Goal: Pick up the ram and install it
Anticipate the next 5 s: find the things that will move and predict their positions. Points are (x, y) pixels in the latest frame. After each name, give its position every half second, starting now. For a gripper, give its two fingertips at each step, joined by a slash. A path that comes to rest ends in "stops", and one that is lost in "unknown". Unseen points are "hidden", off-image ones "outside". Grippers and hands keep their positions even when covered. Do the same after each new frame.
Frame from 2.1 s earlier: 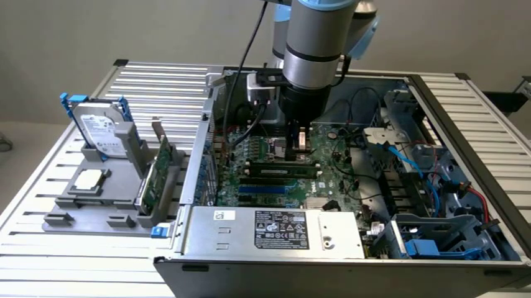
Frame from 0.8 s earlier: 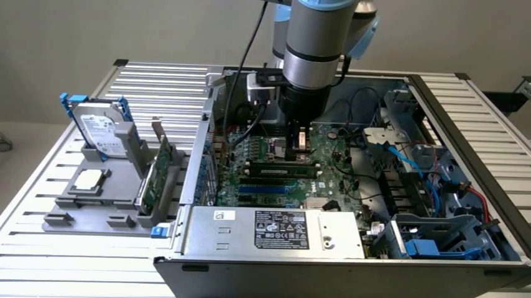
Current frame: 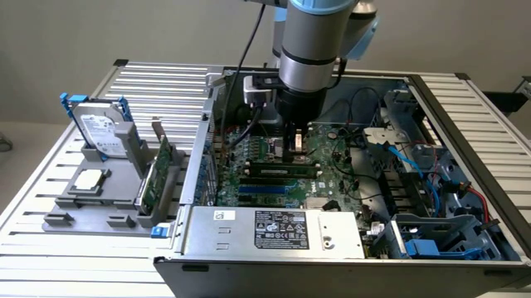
gripper: (287, 159)/(287, 159) (286, 161)/(286, 161) (283, 161)/(283, 161) (278, 161)/(278, 161) (275, 161)/(275, 161) (274, 162)/(274, 162) (274, 163)/(274, 163) (273, 164)/(273, 164) (273, 164)/(273, 165) (272, 165)/(272, 165) (274, 161)/(274, 161)

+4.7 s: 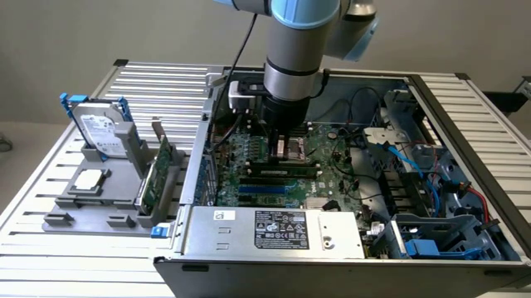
gripper: (272, 163)/(272, 163) (277, 160)/(277, 161) (287, 161)/(287, 161) (294, 161)/(294, 161) (298, 161)/(298, 162) (300, 163)/(300, 163) (300, 165)/(300, 165) (300, 166)/(300, 166) (300, 165)/(300, 166) (300, 164)/(300, 164) (294, 163)/(294, 163)

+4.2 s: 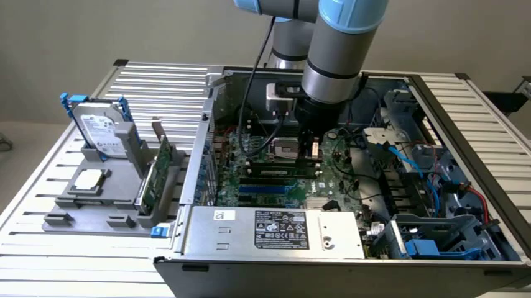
gripper: (300, 164)/(300, 165) (298, 163)/(298, 164) (291, 163)/(291, 163) stops

